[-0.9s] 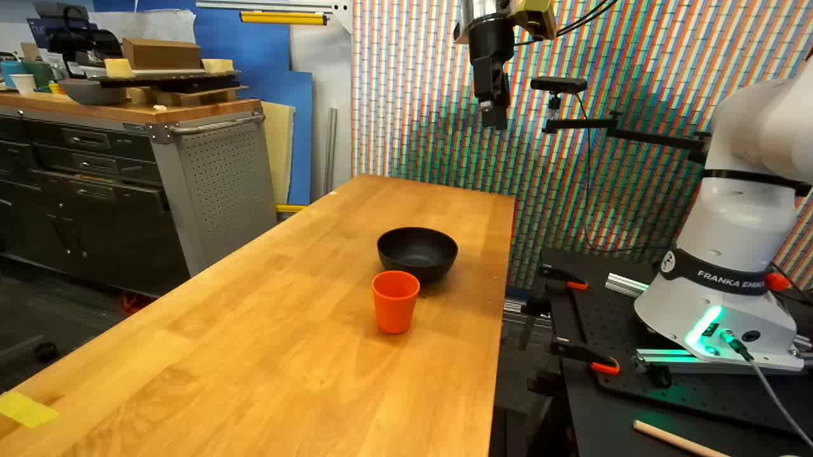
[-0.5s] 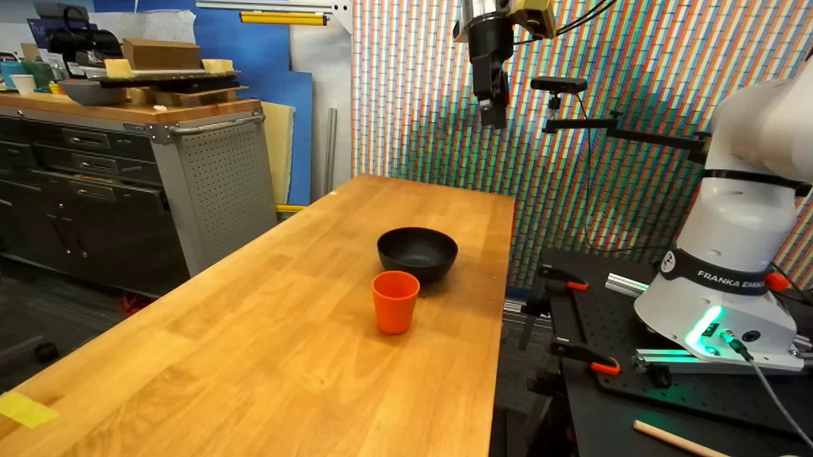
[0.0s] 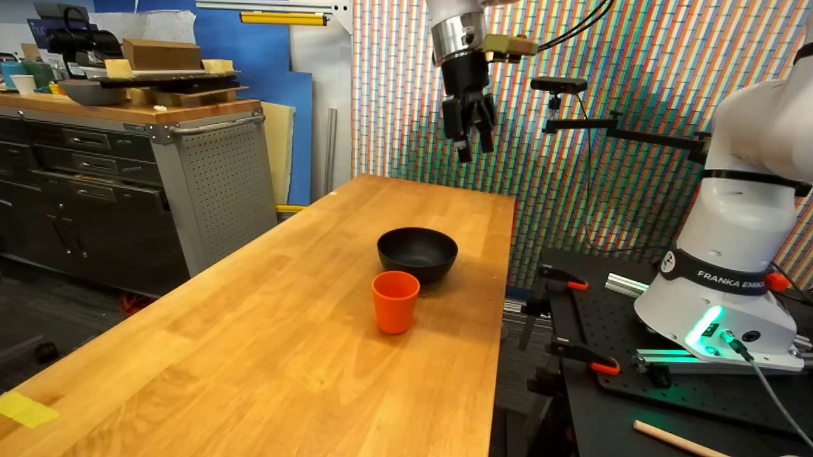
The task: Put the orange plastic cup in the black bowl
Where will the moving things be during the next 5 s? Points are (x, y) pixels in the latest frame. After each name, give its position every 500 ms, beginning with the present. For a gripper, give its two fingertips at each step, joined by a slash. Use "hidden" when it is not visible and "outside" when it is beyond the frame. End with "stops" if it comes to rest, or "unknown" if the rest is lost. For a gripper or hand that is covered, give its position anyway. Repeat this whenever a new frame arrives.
orange plastic cup: (395, 302) (395, 302) (395, 302) (395, 302) (395, 302) (393, 299) (393, 246) (413, 215) (426, 221) (414, 249) (412, 255)
gripper: (488, 151)/(468, 161) (465, 203)/(442, 225) (444, 231)/(421, 259) (432, 250)/(410, 281) (417, 269)/(404, 286) (409, 277)/(407, 280) (405, 237)/(403, 239) (436, 174)/(434, 175) (445, 210)/(442, 211) (429, 238)/(427, 238) (435, 223)/(414, 230)

